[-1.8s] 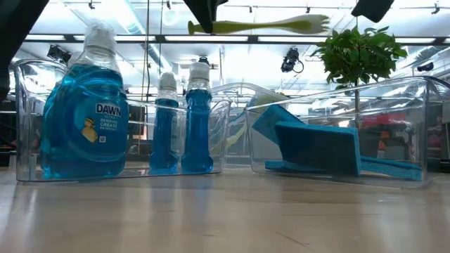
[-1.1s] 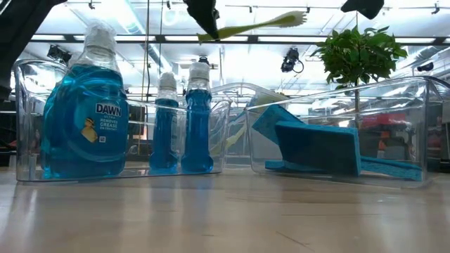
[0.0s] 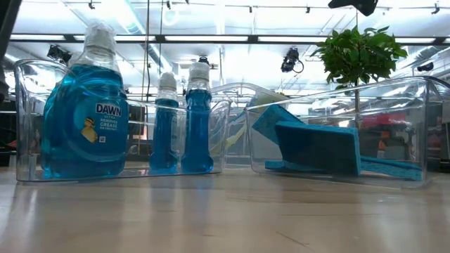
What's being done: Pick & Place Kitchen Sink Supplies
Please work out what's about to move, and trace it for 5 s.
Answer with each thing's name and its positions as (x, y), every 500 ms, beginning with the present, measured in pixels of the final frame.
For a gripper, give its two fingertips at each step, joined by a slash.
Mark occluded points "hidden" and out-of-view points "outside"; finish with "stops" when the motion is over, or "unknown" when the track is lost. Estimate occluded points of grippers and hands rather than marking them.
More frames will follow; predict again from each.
yellow and white dish brush: hidden hidden hidden (225, 4) (229, 21) (235, 43) (241, 65) (244, 93) (245, 99) stops
robot's left gripper: outside outside outside (205, 18)/(205, 15) (211, 56)/(210, 54) (211, 83)/(208, 82) (210, 99)/(207, 100) (208, 101)/(204, 102) (203, 59)/(203, 57) (206, 39)/(206, 39) (196, 16)/(196, 15)
robot's right gripper: outside/(329, 6) outside/(327, 6) outside/(327, 6) outside/(327, 6) outside/(327, 7) outside/(324, 11) (315, 4)/(318, 20) (315, 3)/(317, 19) (314, 10)/(315, 22) (292, 20)/(292, 22) (285, 19)/(285, 19)

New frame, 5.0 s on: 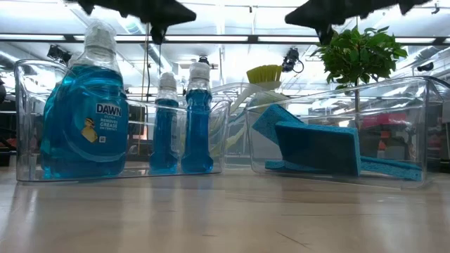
robot's left gripper: (196, 16)/(196, 15) (173, 17)/(173, 17) (139, 18)/(139, 18) (130, 31)/(130, 31) (130, 36)/(130, 36) (132, 43)/(132, 43) (131, 49)/(131, 49) stops
robot's right gripper: (285, 19)/(285, 19) (309, 32)/(309, 32) (332, 33)/(332, 33) (335, 33)/(335, 33) (337, 42)/(337, 42) (337, 43)/(337, 43) (337, 55)/(337, 55) (338, 57)/(338, 57) (340, 46)/(340, 46) (348, 19)/(348, 19) (353, 11)/(353, 11)

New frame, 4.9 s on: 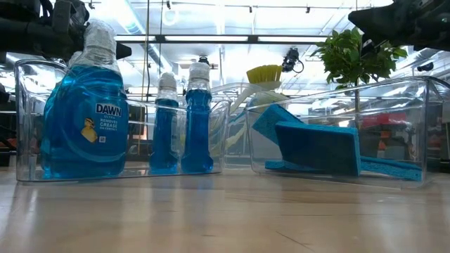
robot's left gripper: (131, 52)/(131, 51) (131, 52)/(131, 51) (131, 52)/(131, 51) (131, 52)/(131, 51) (131, 52)/(131, 51) (131, 52)/(131, 51) (131, 53)/(131, 51) (127, 40)/(126, 39) (121, 36)/(120, 34) (120, 41)/(119, 39) (115, 51)/(113, 49)
robot's right gripper: (350, 15)/(350, 15) (357, 22)/(357, 22) (360, 33)/(360, 33) (361, 58)/(361, 58) (359, 60)/(358, 61) stops

